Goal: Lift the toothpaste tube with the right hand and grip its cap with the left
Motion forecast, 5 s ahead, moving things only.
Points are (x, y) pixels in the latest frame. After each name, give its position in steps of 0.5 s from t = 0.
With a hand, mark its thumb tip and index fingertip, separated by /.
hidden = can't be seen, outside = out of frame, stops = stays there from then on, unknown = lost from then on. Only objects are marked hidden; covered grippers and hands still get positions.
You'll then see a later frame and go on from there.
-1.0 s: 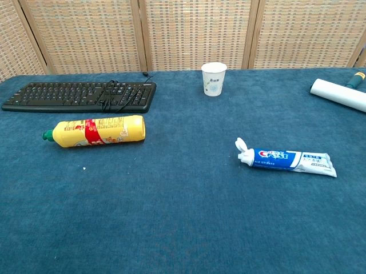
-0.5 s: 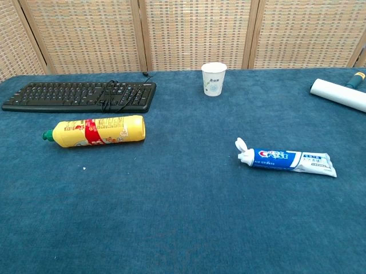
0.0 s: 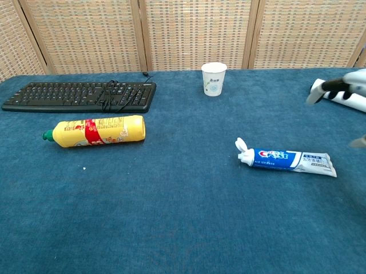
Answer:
blue and white toothpaste tube: (285, 160) (285, 160) (285, 160) (283, 161) (274, 155) (252, 127) (205, 104) (177, 102) (177, 106) (178, 107) (176, 98)
left robot hand: outside outside outside outside outside outside outside outside (150, 10)/(144, 16) (169, 15)/(160, 15) (160, 21)/(153, 27)
right robot hand: (351, 144)/(309, 102) (315, 163)/(286, 134) (307, 169)/(282, 144) (298, 170)/(279, 150) (287, 165)/(272, 144) (267, 136)/(252, 117) (219, 113)/(208, 93) (192, 109)/(181, 91) (192, 114)/(182, 95) (192, 114)/(182, 96) (190, 105)/(180, 86)

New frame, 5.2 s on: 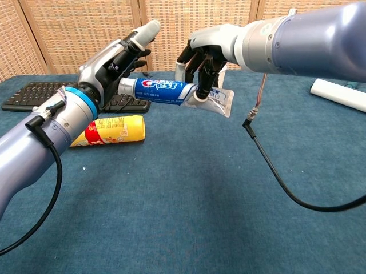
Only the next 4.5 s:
blue and white toothpaste tube: (176, 94) (175, 88) (180, 86) (186, 87) (188, 87) (192, 83) (220, 91) (240, 121) (226, 152) (221, 157)
left robot hand: (156, 24)/(150, 31) (143, 16)/(145, 28) (140, 12)/(147, 29) (141, 9)/(149, 30) (142, 7)/(149, 30) (138, 3)/(147, 26) (88, 0)/(99, 9) (32, 36)/(32, 7) outside outside
right robot hand: (189, 102)/(180, 82) (189, 95)/(179, 75) (191, 93)/(180, 74) (194, 93)/(181, 74) (194, 92)/(181, 74) (198, 88)/(186, 70) (225, 96)/(214, 79) (244, 126)/(233, 111) (243, 146)/(219, 99) (327, 117)/(294, 44)

